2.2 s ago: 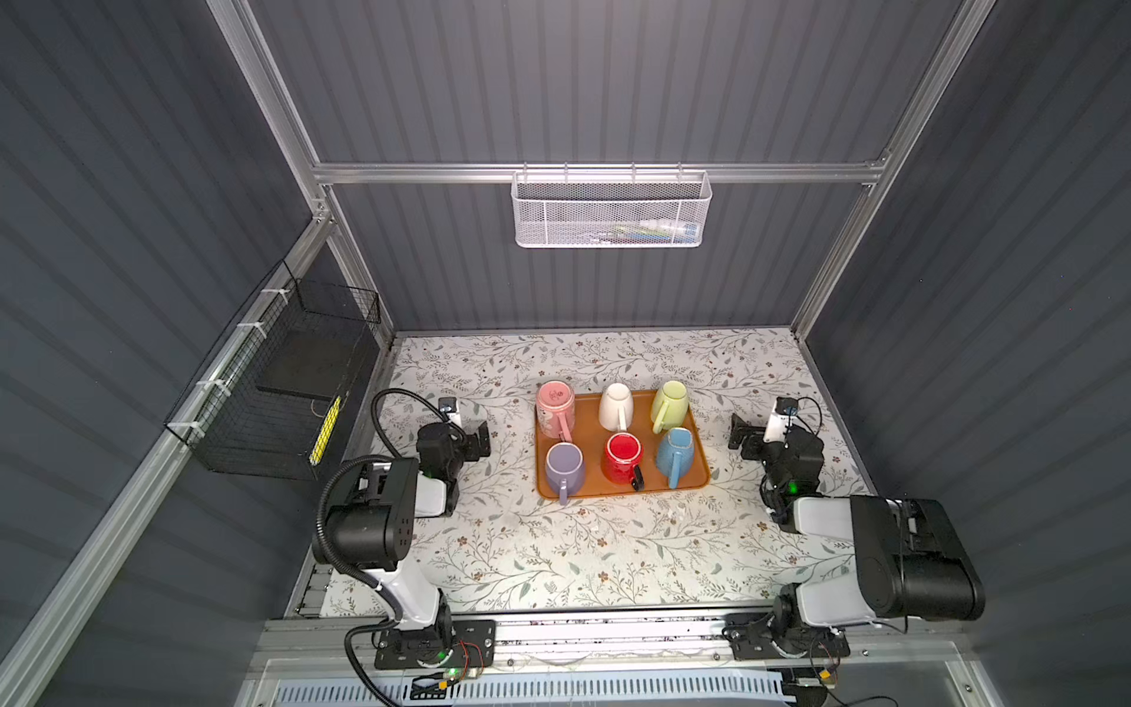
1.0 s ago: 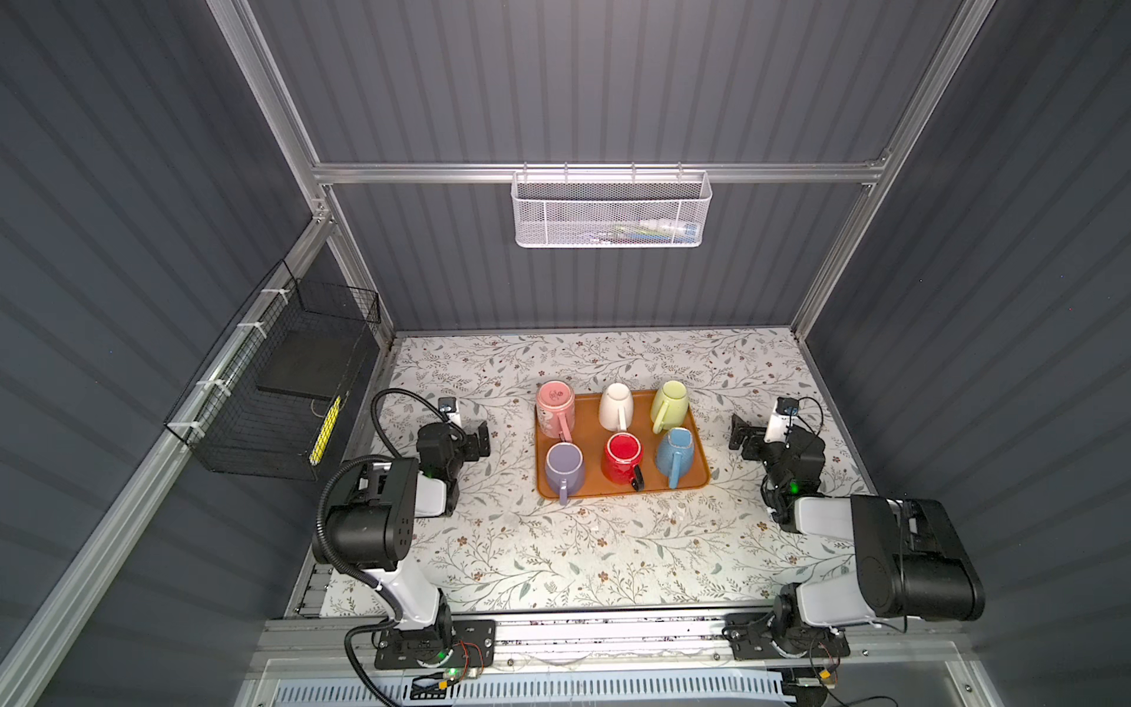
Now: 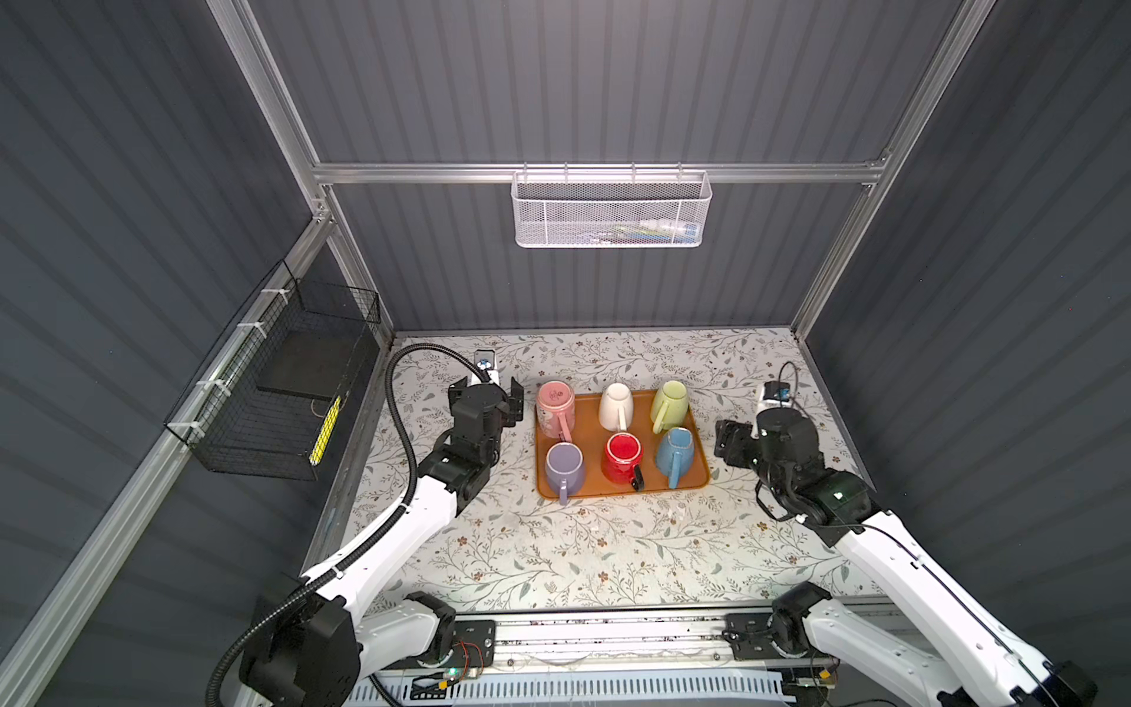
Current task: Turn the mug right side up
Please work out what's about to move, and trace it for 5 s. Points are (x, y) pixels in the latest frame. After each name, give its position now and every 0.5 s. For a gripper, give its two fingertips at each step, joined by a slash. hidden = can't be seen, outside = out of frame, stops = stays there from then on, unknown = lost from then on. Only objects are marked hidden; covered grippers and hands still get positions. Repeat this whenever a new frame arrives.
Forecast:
blue mug: (675, 454) (675, 454) (675, 454) (675, 454) (675, 454) (675, 454) (680, 426) (681, 399) (673, 378) (666, 378) (664, 378)
robot's left gripper: (468, 379)/(510, 380) (485, 383)/(525, 387) (486, 389)/(526, 394) (488, 388)/(528, 393) (488, 389)/(527, 395) (488, 389)/(527, 395) (522, 385)/(560, 393) (606, 373)/(622, 375) (629, 372)/(636, 376) (639, 370)/(640, 372) (640, 370)/(640, 371)
robot's right gripper: (718, 423)/(754, 429) (673, 465)/(707, 469) (661, 468)/(689, 472) (664, 475)/(686, 478) (670, 477)/(681, 478) (676, 477)/(682, 477) (688, 446)/(693, 446) (677, 424)/(681, 424) (664, 407)/(666, 407) (654, 406)/(656, 406) (651, 402)/(654, 402)

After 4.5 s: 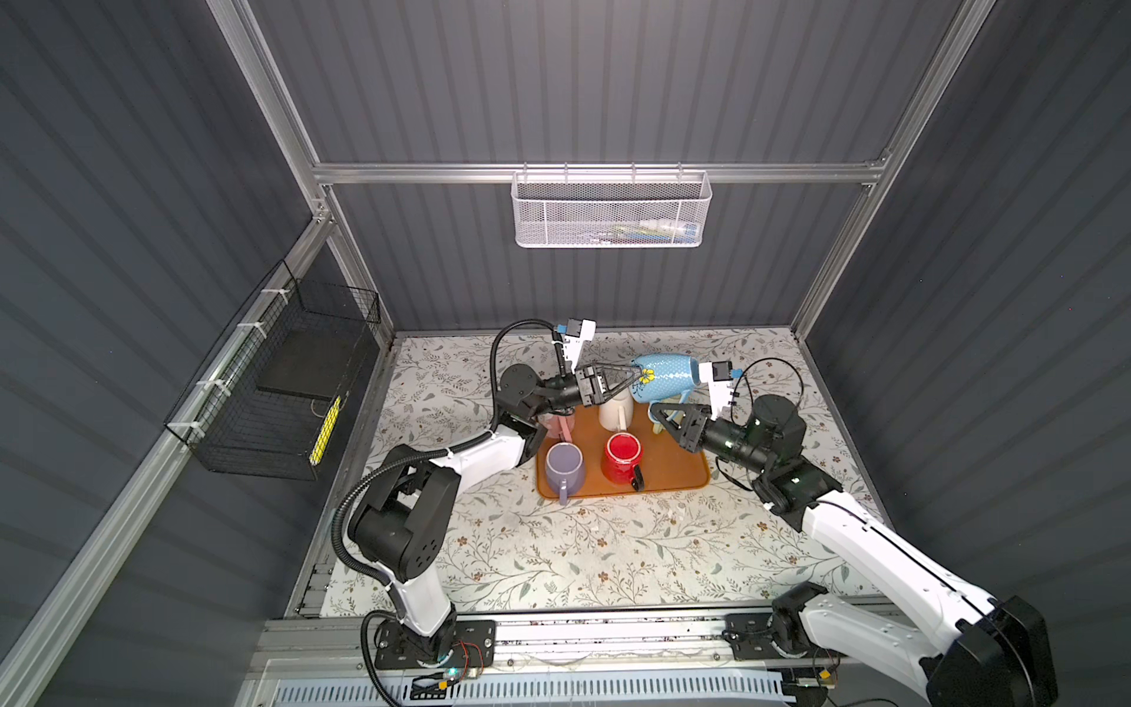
blue mug: (666, 378) (664, 378) (662, 377) (631, 370) (557, 371) (481, 418) (473, 433) (475, 421) (478, 400) stops
robot's left gripper: (639, 370)/(640, 372) (640, 370)/(640, 371) (642, 372)/(642, 372) (611, 369)/(611, 369) (562, 347)/(564, 348) (492, 413)/(494, 414) (487, 432)/(488, 433) (490, 418)/(491, 418) (494, 392)/(495, 392) (484, 392)/(499, 397) (473, 353)/(505, 363)
robot's right gripper: (653, 406)/(656, 406) (651, 402)/(654, 402) (650, 404)/(657, 403) (657, 409)/(668, 407) (665, 416)/(679, 416) (653, 425)/(667, 426) (655, 426)/(670, 426) (660, 430)/(675, 431) (659, 430)/(674, 431) (654, 434)/(670, 434) (646, 437)/(664, 434)

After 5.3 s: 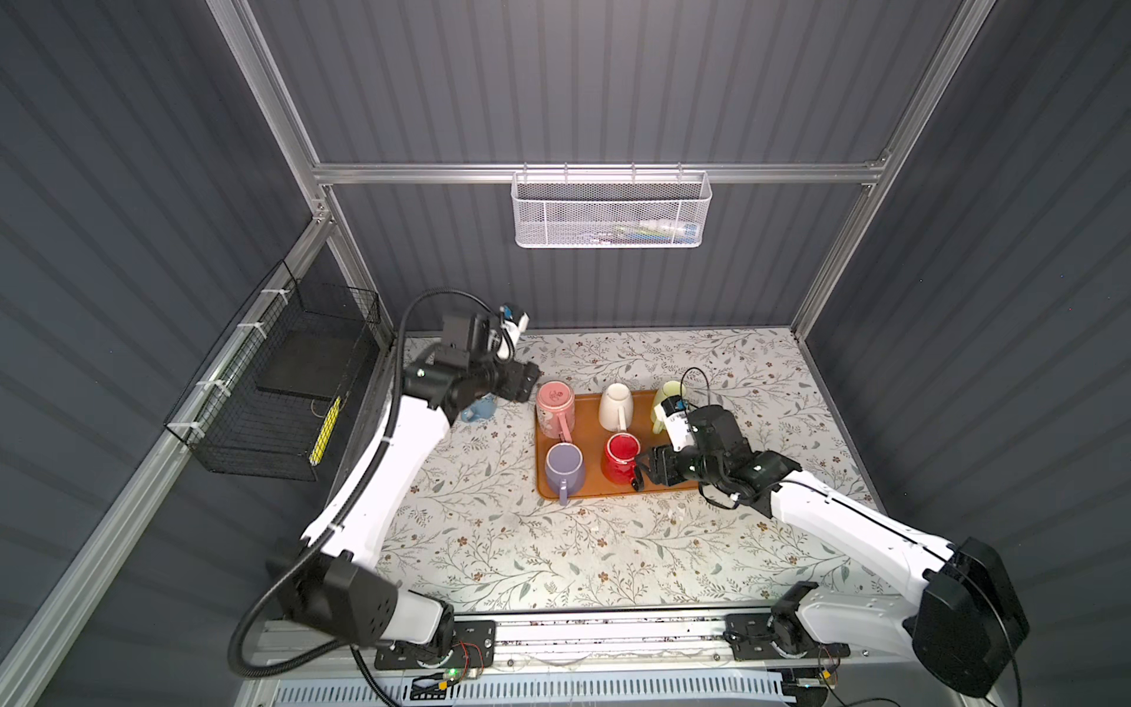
red mug: (622, 458) (622, 458) (622, 458) (622, 458) (622, 458) (622, 458) (627, 447) (654, 419) (655, 393) (651, 379) (644, 377)
robot's left gripper: (501, 359)/(536, 373) (506, 381)/(548, 394) (503, 388)/(546, 398) (508, 385)/(550, 397) (515, 389)/(554, 401) (515, 390)/(554, 401) (518, 391)/(555, 402) (538, 381)/(572, 393) (594, 378)/(612, 393) (620, 386)/(634, 401) (632, 386)/(640, 397)
robot's right gripper: (636, 458)/(657, 451) (624, 469)/(645, 456) (624, 485)/(642, 472) (628, 487)/(639, 480) (632, 481)/(636, 478) (632, 480)/(636, 478) (635, 472)/(639, 470) (653, 445)/(656, 445) (648, 420)/(650, 420) (640, 408)/(642, 407) (633, 408)/(635, 407)

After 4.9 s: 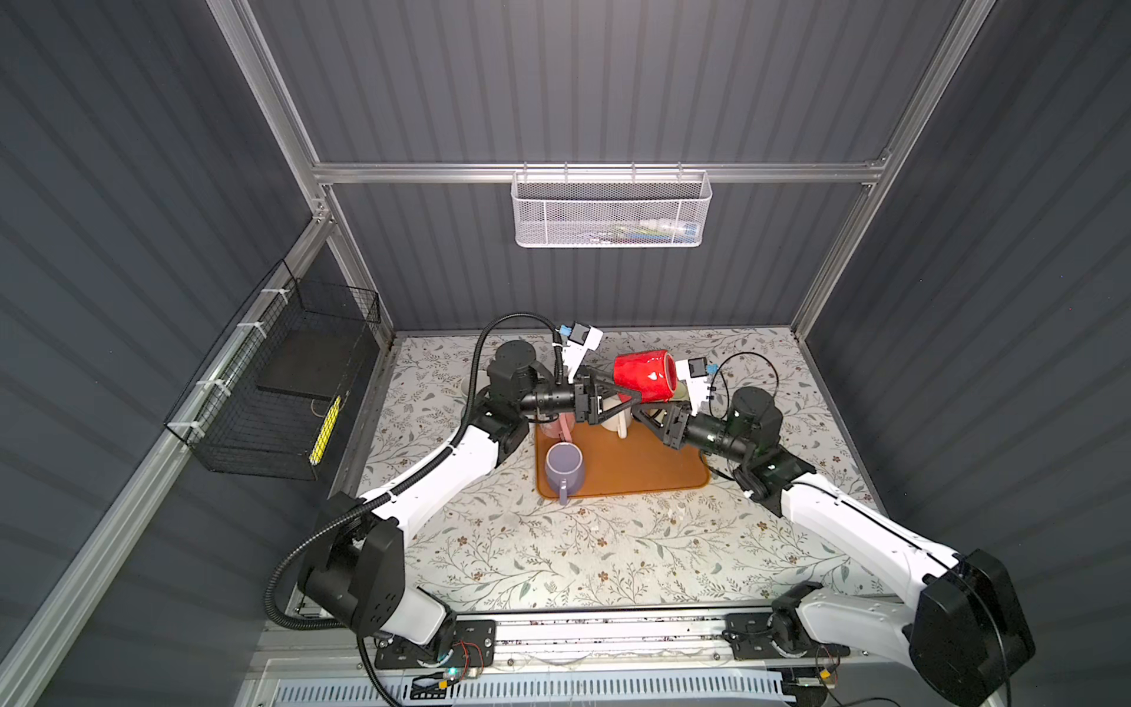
red mug: (645, 376) (638, 378) (638, 378) (640, 375) (635, 375) (610, 385) (538, 400) (487, 422) (458, 436) (441, 434) (432, 424)
robot's left gripper: (631, 384)/(640, 396) (639, 389)/(643, 394) (638, 387)/(642, 393) (637, 388)/(638, 390) (635, 385)/(636, 387) (613, 388)/(614, 389) (551, 385)/(553, 386) (490, 431)/(493, 431) (466, 439)/(468, 440) (462, 431)/(465, 431) (451, 423)/(453, 423)
robot's right gripper: (633, 408)/(635, 407) (628, 410)/(630, 409) (630, 408)/(631, 407) (629, 407)/(630, 407) (626, 406)/(628, 404) (635, 403)/(641, 399) (654, 404)/(664, 402) (647, 414)/(657, 412) stops

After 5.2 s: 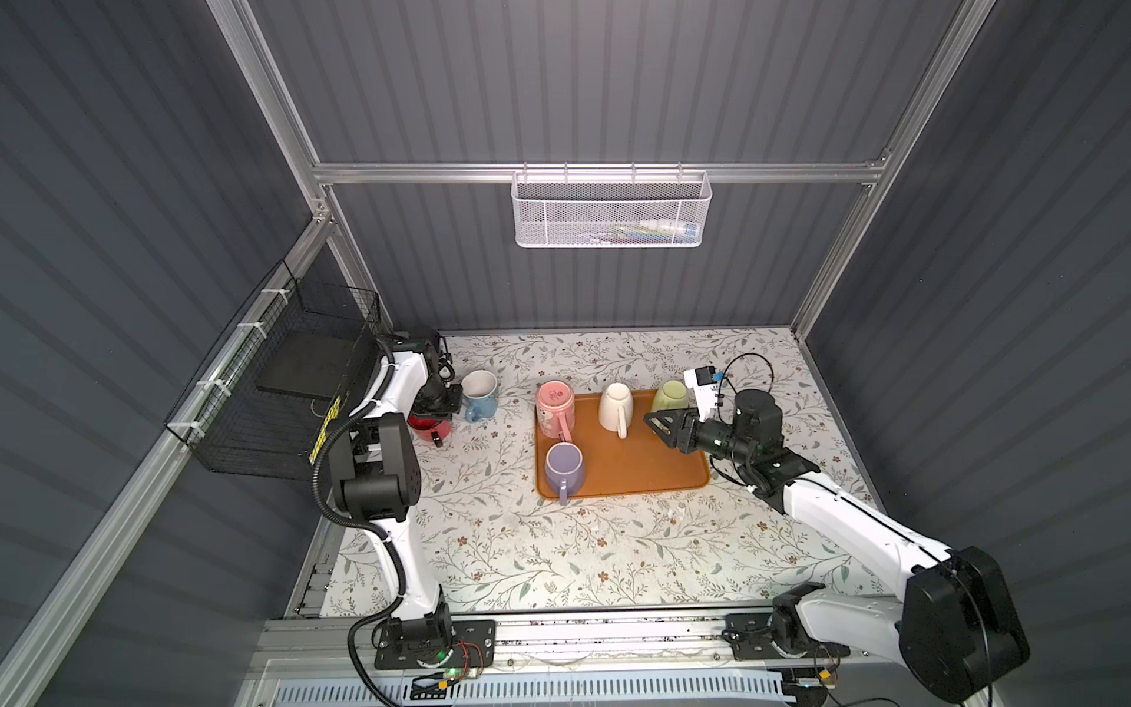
robot's left gripper: (448, 419)/(450, 419) (451, 411)/(453, 411) (448, 407)/(453, 407) (443, 400)/(453, 401) (429, 374)/(450, 376) (472, 368)/(510, 377) (462, 392)/(506, 396) stops
robot's right gripper: (646, 417)/(656, 414) (645, 417)/(655, 415) (645, 417)/(656, 415) (645, 419)/(656, 417) (619, 423)/(639, 417) (584, 469)/(613, 458) (560, 469)/(590, 461) (552, 486)/(581, 475) (555, 491)/(580, 481) (577, 491)/(597, 483) (577, 491)/(591, 481)

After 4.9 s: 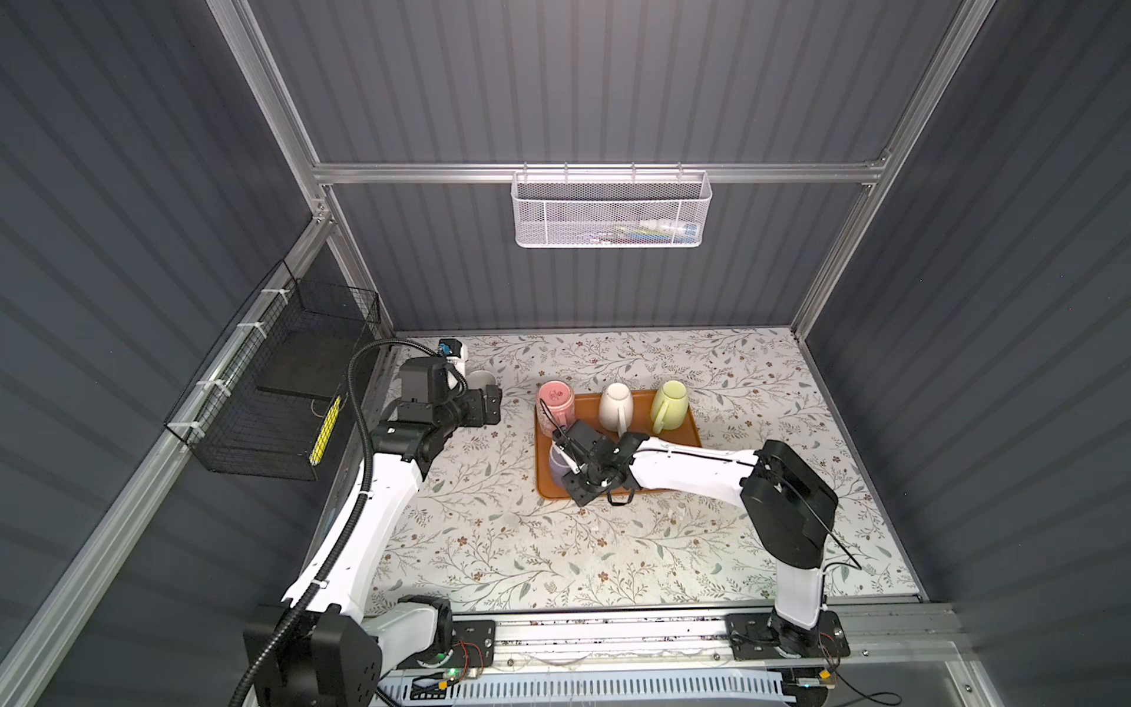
purple mug: (567, 465) (569, 463) (569, 463) (569, 463) (587, 440) (614, 399) (622, 373) (624, 367) (623, 362) (615, 360) (612, 365)
robot's left gripper: (455, 392)/(500, 393) (459, 391)/(504, 392) (462, 392)/(506, 393) (463, 393)/(507, 393) (470, 395)/(512, 395) (523, 368)/(548, 364) (589, 377)/(605, 377) (605, 359)/(608, 361) stops
robot's right gripper: (569, 490)/(584, 480) (582, 487)/(590, 482) (580, 483)/(586, 478) (580, 485)/(584, 482) (594, 466)/(598, 463) (622, 419)/(626, 418) (619, 406)/(622, 405) (617, 400)/(620, 399) (617, 392)/(620, 391) (609, 391)/(611, 390) (606, 393)/(608, 392)

